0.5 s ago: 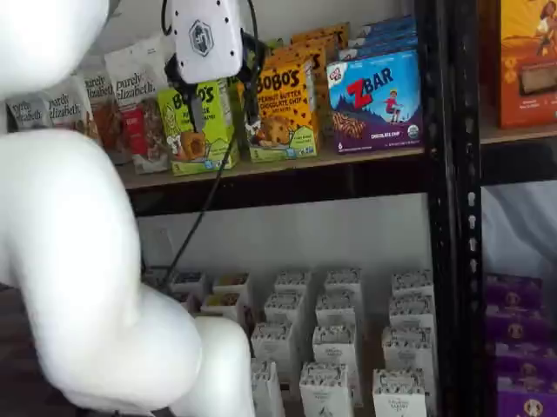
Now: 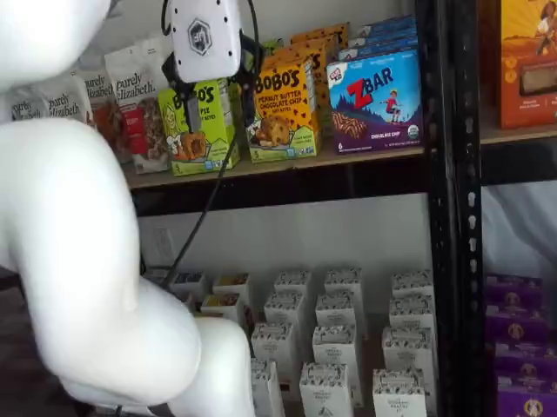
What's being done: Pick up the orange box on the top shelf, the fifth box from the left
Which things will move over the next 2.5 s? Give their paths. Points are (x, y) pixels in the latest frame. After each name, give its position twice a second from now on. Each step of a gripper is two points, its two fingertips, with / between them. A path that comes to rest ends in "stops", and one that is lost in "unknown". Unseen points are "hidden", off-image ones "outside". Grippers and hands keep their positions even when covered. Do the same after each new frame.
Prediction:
gripper: (200, 127)/(249, 123) (208, 120)/(256, 112) (229, 100)/(273, 87) (249, 76)/(291, 65) stops

